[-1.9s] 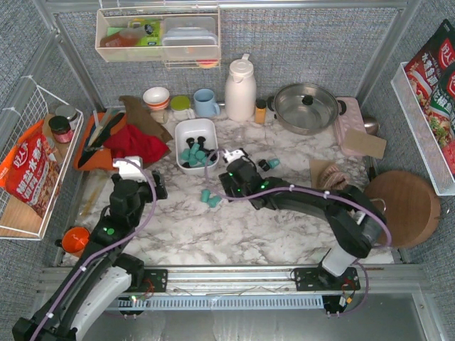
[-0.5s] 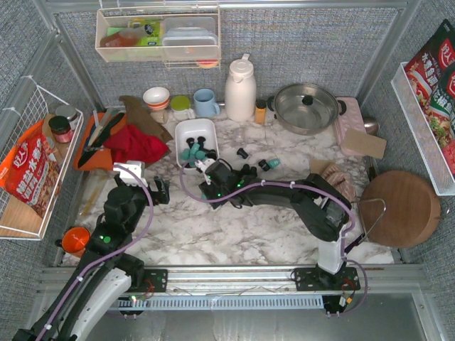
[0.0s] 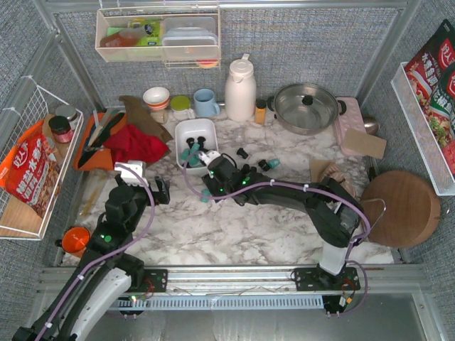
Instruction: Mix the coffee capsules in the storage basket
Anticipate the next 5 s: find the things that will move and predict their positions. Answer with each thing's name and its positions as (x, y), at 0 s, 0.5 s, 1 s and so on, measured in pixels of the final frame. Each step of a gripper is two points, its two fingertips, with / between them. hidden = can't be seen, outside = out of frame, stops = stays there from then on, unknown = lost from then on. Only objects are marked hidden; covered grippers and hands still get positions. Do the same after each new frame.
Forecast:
robot's left gripper: (143, 180)/(169, 181) (142, 180)/(168, 180) (143, 180)/(169, 181) (144, 179)/(170, 180) (143, 178)/(168, 179) (132, 180)/(159, 178) stops
robot's right gripper: (212, 193)/(221, 186) (195, 157)/(205, 151) (198, 138)/(207, 135) (198, 143)/(212, 138) (195, 168)/(210, 159) (200, 196)/(209, 179) (201, 202)/(206, 185) (202, 202)/(205, 190) (201, 195)/(204, 186) (193, 162)/(200, 156) (196, 152)/(208, 144)

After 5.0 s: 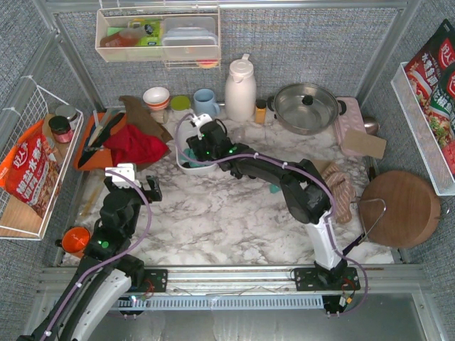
black coffee capsule: (236, 173) hidden hidden hidden hidden hidden hidden (233, 176) (235, 186) (234, 191) (234, 192)
robot's left gripper: (131, 179)/(158, 177) (131, 179)/(158, 177) (131, 179)/(158, 177) (130, 179)/(157, 177) (130, 178)/(157, 176) (130, 178)/(157, 176) (130, 178)/(157, 176) (138, 171)/(165, 169) (162, 169)/(184, 165) (203, 183)/(217, 186) (225, 186)/(235, 191)
robot's right gripper: (196, 152)/(209, 145) (217, 158)/(233, 151) (228, 166)/(246, 163) (227, 167)/(245, 172) (230, 169)/(246, 174) (233, 170)/(243, 172) (228, 169)/(239, 168) (231, 175)/(240, 169) (231, 187)/(238, 177) (230, 198)/(235, 187) (230, 200)/(234, 188)

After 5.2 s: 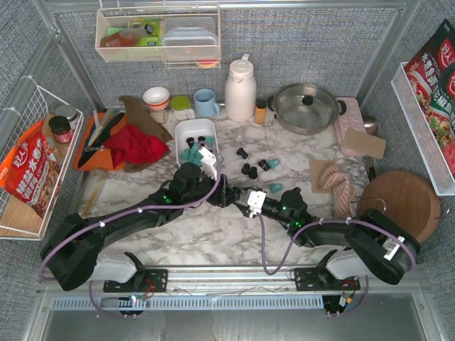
black coffee capsule: (234, 192) (235, 191) (236, 189) hidden hidden hidden (191, 133) stops
robot's left gripper: (231, 191)/(240, 196) (237, 196)/(240, 197) (228, 182)/(228, 182) (196, 150)/(196, 150) (188, 130)/(188, 130) (181, 127)/(195, 123) (159, 141)/(181, 136) (138, 178)/(162, 175) stops
robot's right gripper: (231, 200)/(235, 188) (233, 200)/(237, 189) (234, 194)/(241, 179) (236, 193)/(247, 175) (242, 175)/(263, 163) (248, 169)/(271, 164) (248, 166)/(270, 166) (237, 164)/(256, 166) (241, 168)/(258, 171) (244, 171)/(261, 173) (240, 163)/(255, 161)

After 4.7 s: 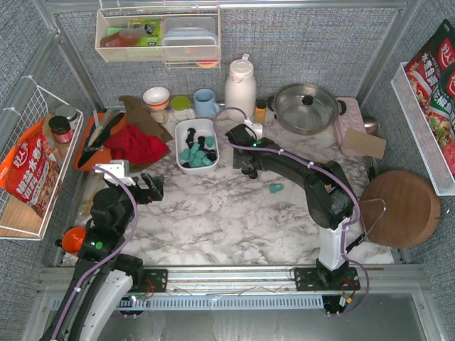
black coffee capsule: (246, 169) (246, 169) (246, 169) (238, 177) (230, 185) (224, 191) (227, 186) (228, 186) (229, 186) (228, 180) hidden
robot's left gripper: (138, 177)/(163, 176) (138, 177)/(162, 175) (138, 177)/(162, 176) (138, 177)/(163, 176) (144, 174)/(168, 171) (180, 173)/(202, 172) (205, 183)/(223, 189) (217, 182)/(233, 190) (223, 183)/(237, 191) (226, 182)/(235, 186) (201, 158)/(212, 159)
robot's right gripper: (242, 164)/(259, 165) (239, 163)/(251, 160) (241, 169)/(249, 167) (240, 168)/(245, 167) (228, 181)/(232, 177) (224, 195)/(226, 189) (227, 190)/(230, 184) (227, 190)/(230, 184) (228, 190)/(231, 185) (228, 191)/(232, 183) (234, 184)/(250, 165)

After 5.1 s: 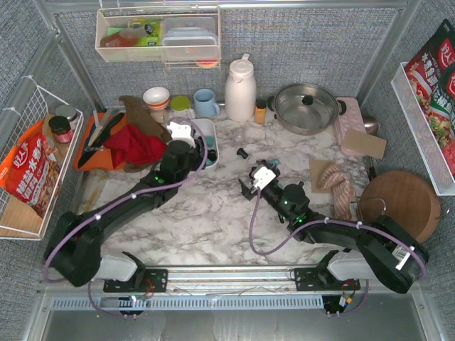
black coffee capsule: (252, 173) hidden hidden hidden (252, 173) (252, 173) (249, 170) (240, 173) (235, 175) (233, 173) hidden
robot's left gripper: (195, 152)/(206, 152) (197, 126)/(207, 125) (196, 128)/(210, 126) (189, 131)/(210, 128) (190, 137)/(210, 134) (194, 145)/(214, 143) (208, 156)/(226, 164) (229, 161)/(240, 183) (235, 163)/(244, 183) (235, 168)/(241, 180) (222, 159)/(231, 168)
robot's right gripper: (239, 178)/(256, 162) (248, 167)/(264, 162) (249, 171)/(263, 169) (248, 168)/(261, 169) (250, 170)/(259, 171) (248, 169)/(257, 170) (249, 167)/(257, 167) (237, 177)/(244, 174) (232, 178)/(237, 176) (230, 178)/(240, 173) (242, 172)/(256, 166)

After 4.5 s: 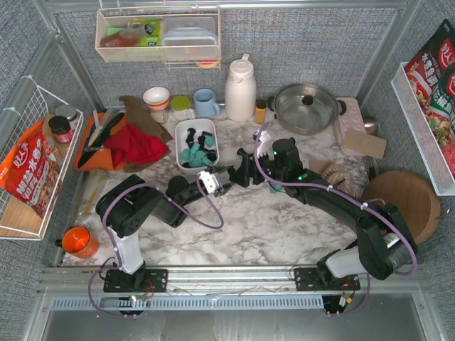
black coffee capsule: (232, 173) hidden hidden hidden hidden (198, 132) stops
teal coffee capsule: (276, 188) (276, 188) (276, 188) (276, 188) (276, 188) (276, 188) (277, 188) (277, 189) (266, 190) (251, 192) (238, 193)
robot's left gripper: (234, 167)/(241, 179) (221, 158)/(230, 167) (202, 132)/(214, 135) (190, 132)/(201, 131) (183, 129)/(203, 125) (184, 137)/(204, 134) (187, 149)/(207, 146) (183, 150)/(204, 148) (180, 159)/(202, 157) (197, 161)/(216, 170) (211, 167)/(225, 175)
robot's right gripper: (230, 178)/(240, 172) (243, 173)/(258, 167) (265, 175)/(281, 171) (265, 174)/(283, 171) (273, 176)/(291, 175) (271, 179)/(289, 178) (269, 184)/(284, 185) (268, 186)/(282, 187) (273, 186)/(284, 186) (244, 184)/(253, 179) (230, 194)/(235, 182)

